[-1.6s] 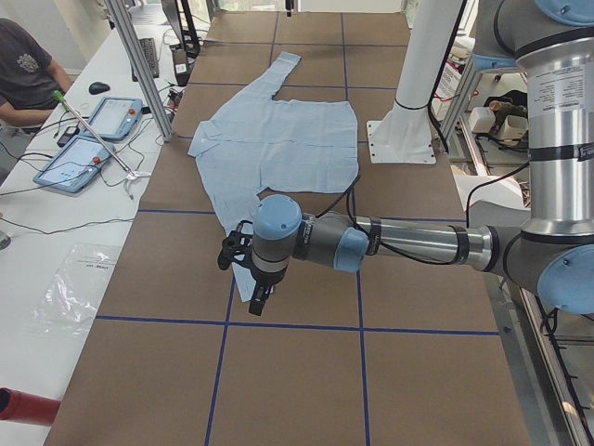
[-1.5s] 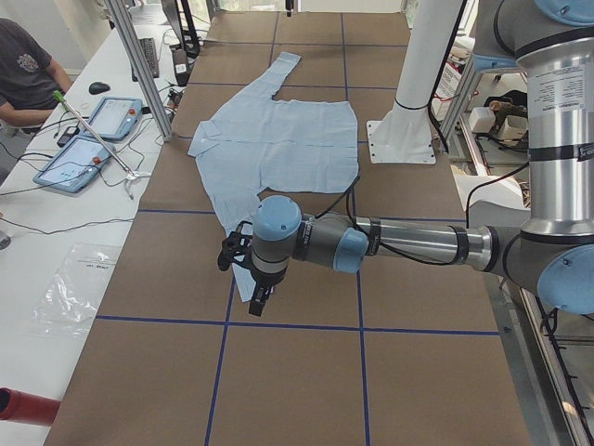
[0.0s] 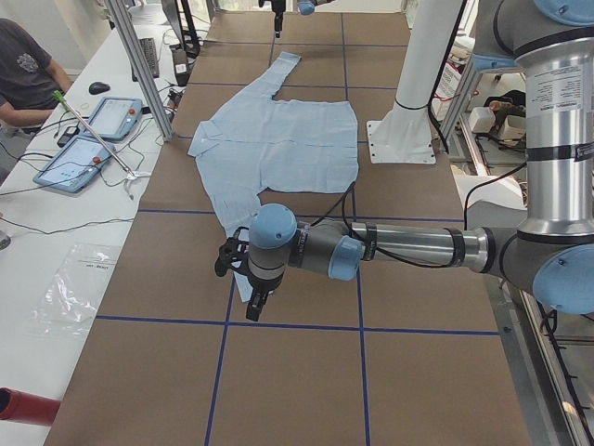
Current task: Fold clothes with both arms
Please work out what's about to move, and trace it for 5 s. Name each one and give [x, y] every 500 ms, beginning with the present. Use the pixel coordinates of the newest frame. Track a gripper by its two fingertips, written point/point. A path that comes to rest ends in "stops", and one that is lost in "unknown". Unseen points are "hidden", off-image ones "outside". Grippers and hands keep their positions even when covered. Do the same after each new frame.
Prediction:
robot's left gripper: [255, 314]/[268, 283] [252, 313]/[264, 282] [247, 314]/[260, 283] [243, 315]/[257, 284] [242, 314]/[255, 283] [241, 313]/[255, 282] [240, 312]/[253, 281] [237, 308]/[251, 277] [234, 305]/[249, 275] stops
robot's right gripper: [279, 38]/[282, 31] [281, 47]/[283, 40] [282, 52]/[284, 45] [283, 56]/[284, 49] [284, 57]/[286, 51] [286, 54]/[286, 54] [282, 51]/[282, 51] [275, 58]/[275, 58] [258, 92]/[258, 92] [244, 122]/[244, 122] [245, 135]/[245, 135]

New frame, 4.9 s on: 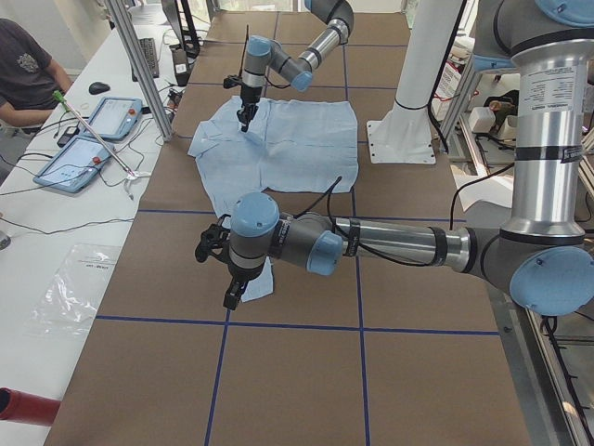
robot's left gripper: [234, 303]/[249, 273] [234, 304]/[249, 274] [231, 318]/[247, 288] [225, 331]/[236, 301] [237, 307]/[242, 279] [259, 297]/[260, 272] [270, 298]/[270, 276] [272, 294]/[272, 275] [272, 287]/[272, 281] [260, 254]/[260, 254] [235, 187]/[235, 187]
robot's right gripper: [245, 134]/[245, 134] [246, 139]/[248, 138] [244, 141]/[254, 135] [248, 120]/[260, 114] [249, 97]/[261, 91] [250, 90]/[260, 84] [250, 89]/[261, 83] [249, 87]/[260, 81] [252, 83]/[263, 78] [252, 82]/[263, 76] [254, 75]/[263, 68]

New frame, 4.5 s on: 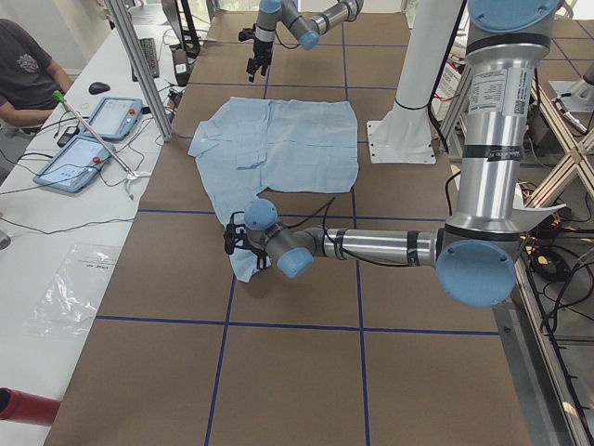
light blue long-sleeved shirt: [269, 156] [271, 152] [273, 149] [276, 146] stops
robot's left gripper: [261, 255]/[261, 255] [235, 188]/[235, 187] [249, 127]/[249, 127] [266, 100]/[266, 100] [273, 98]/[273, 96] [279, 99]/[275, 85] [277, 120]/[277, 103] [269, 128]/[270, 112] [269, 131]/[270, 115] [269, 134]/[270, 118] [270, 137]/[270, 120]
robot's right gripper: [252, 82]/[263, 76] [254, 75]/[263, 68] [255, 64]/[262, 56] [264, 57]/[270, 48] [267, 56]/[273, 48] [275, 64]/[282, 56] [300, 81]/[310, 75] [333, 96]/[344, 89] [339, 103]/[350, 96] [339, 106]/[349, 99] [341, 107]/[348, 101]

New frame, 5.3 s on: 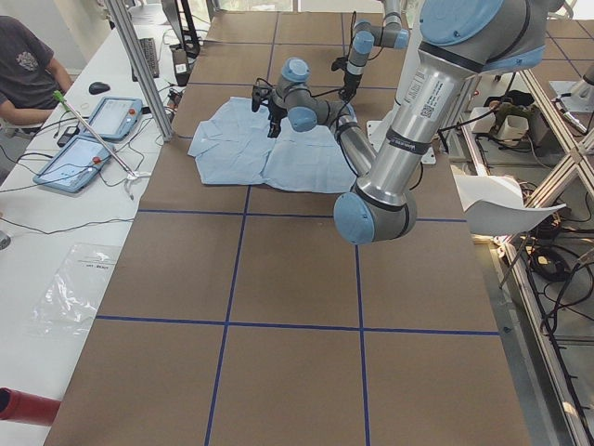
robot's left gripper: [270, 137]/[270, 121] [274, 143]/[274, 127] [312, 177]/[310, 162] [351, 191]/[346, 178] [360, 188]/[355, 177] [355, 191]/[351, 181] [350, 193]/[346, 184] [348, 192]/[346, 185] [347, 183]/[347, 183] [357, 161]/[356, 160] [360, 142]/[360, 141]
robot's right gripper: [343, 106]/[347, 102] [347, 103]/[347, 103] [350, 101]/[350, 101] [350, 100]/[350, 100] [349, 99]/[349, 99] [349, 99]/[349, 99] [349, 99]/[349, 99] [349, 98]/[349, 98] [349, 98]/[349, 98] [352, 89]/[353, 89] [349, 78]/[349, 78]

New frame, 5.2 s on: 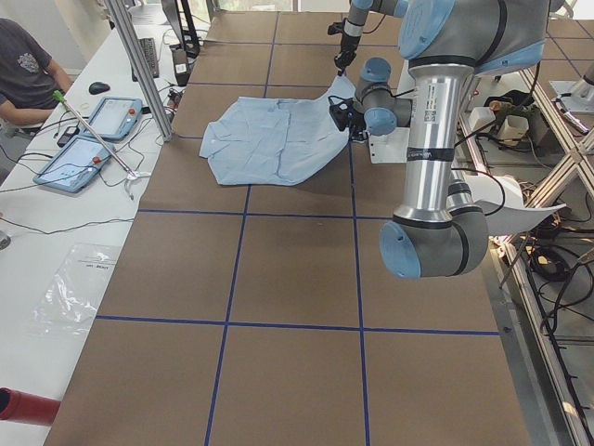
light blue long-sleeved shirt: [278, 138] [268, 139] [260, 140] [256, 141] [253, 142] stops
robot's left gripper: [350, 140]/[350, 140] [301, 146]/[301, 146] [265, 156]/[265, 156] [240, 173]/[240, 173] [231, 178]/[231, 178] [223, 176]/[223, 176] [222, 176]/[222, 176] [220, 179]/[218, 171] [211, 174]/[208, 164] [204, 175]/[202, 166] [200, 179]/[199, 169]
robot's right gripper: [341, 77]/[341, 77] [313, 75]/[313, 75] [284, 78]/[284, 78] [261, 87]/[261, 87] [248, 94]/[248, 94] [244, 93]/[244, 93] [244, 93]/[244, 93] [238, 94]/[248, 89] [259, 86]/[273, 82] [283, 97]/[296, 92] [287, 101]/[296, 97]

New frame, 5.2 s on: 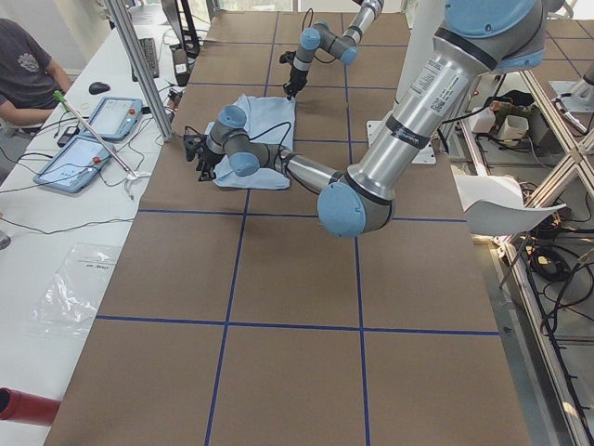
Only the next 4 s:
light blue long-sleeved shirt: [251, 143] [252, 141] [290, 128] [312, 121] [317, 122] [317, 122] [314, 124] [307, 129] [301, 133]
robot's left gripper: [201, 181]/[199, 171] [202, 183]/[200, 174] [220, 173]/[218, 163] [273, 152]/[271, 139] [314, 153]/[307, 135] [321, 160]/[315, 146] [318, 164]/[313, 153] [307, 163]/[307, 162] [270, 167]/[270, 167]
robot's right gripper: [288, 100]/[293, 98] [295, 93]/[296, 93] [352, 91]/[352, 91] [381, 94]/[385, 89] [343, 85]/[355, 75] [298, 75]/[311, 67] [286, 73]/[298, 65] stops

